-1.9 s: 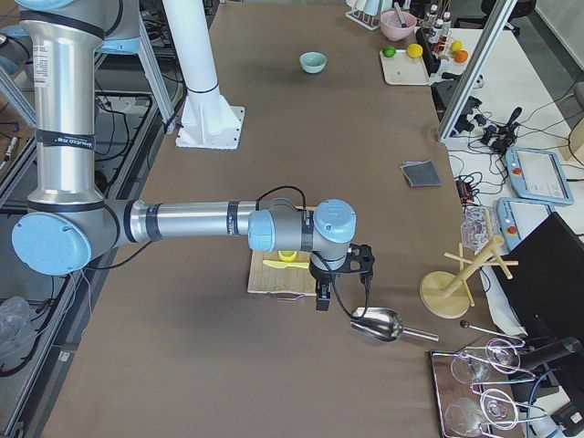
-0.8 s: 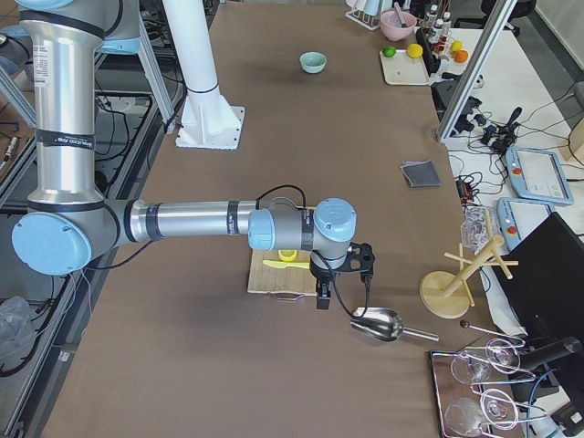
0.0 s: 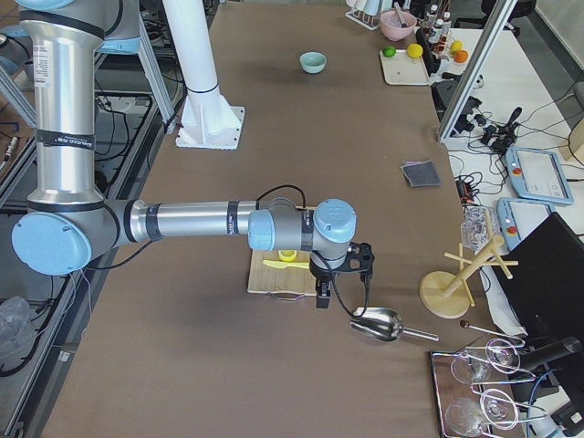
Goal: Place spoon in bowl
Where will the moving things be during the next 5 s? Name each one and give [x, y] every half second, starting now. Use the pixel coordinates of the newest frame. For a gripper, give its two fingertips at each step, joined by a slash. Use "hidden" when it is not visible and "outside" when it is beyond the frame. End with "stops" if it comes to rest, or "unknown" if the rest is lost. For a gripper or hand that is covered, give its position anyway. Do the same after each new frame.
light green bowl: [313, 62] [313, 62] [313, 62] [313, 62] [313, 62] [313, 62] [312, 63] [313, 71] [315, 85] [308, 101] [299, 116]
robot's left gripper: outside outside outside [327, 11]/[326, 17] [322, 37]/[321, 44] [316, 50]/[314, 56] [314, 55]/[313, 57] [317, 56]/[317, 57] [317, 77]/[317, 77] [304, 101]/[304, 101] [297, 113]/[297, 114]
robot's right gripper: [321, 270]/[320, 302] [321, 270]/[320, 301] [323, 264]/[325, 295] [321, 252]/[325, 282] [318, 236]/[320, 264] [315, 232]/[318, 260] [315, 232]/[317, 260] [315, 219]/[316, 246] [306, 199]/[307, 222] [296, 195]/[299, 217] [292, 202]/[295, 221]

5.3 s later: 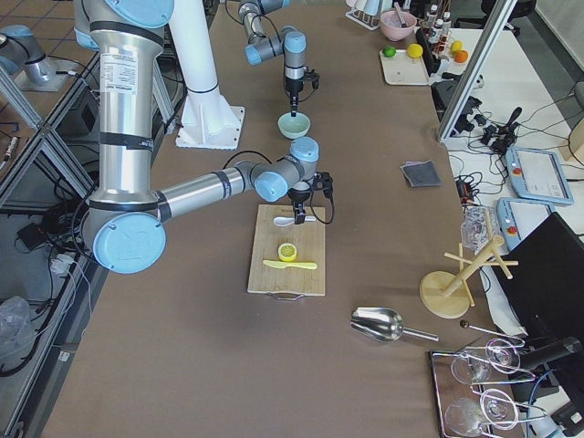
white spoon: [292, 221] [292, 221] [292, 221] [292, 218] [295, 182] [298, 147] [297, 126] [296, 124] [299, 128] stops
robot's left gripper: [295, 116]/[295, 116] [294, 117]/[294, 117] [294, 116]/[294, 118] [296, 110]/[296, 119] [302, 91]/[300, 101] [310, 62]/[305, 71] [314, 47]/[308, 56] [315, 44]/[310, 53] [319, 38]/[313, 46] [323, 11]/[318, 19] outside
robot's right gripper: [294, 206]/[297, 223] [296, 211]/[299, 225] [298, 216]/[299, 225] [299, 216]/[299, 220] [305, 192]/[306, 195] [306, 143]/[306, 147] [303, 120]/[302, 123] [300, 122]/[298, 125] [306, 120]/[301, 133] [313, 151]/[310, 171] [314, 213]/[317, 238]

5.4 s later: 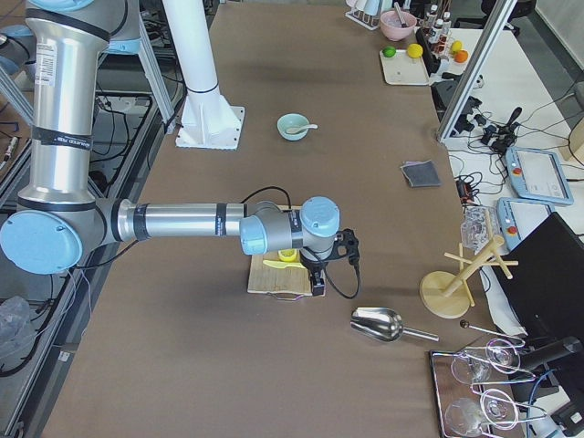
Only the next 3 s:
robot's right gripper: [309, 260]/[314, 289] [299, 275]/[304, 305] stops

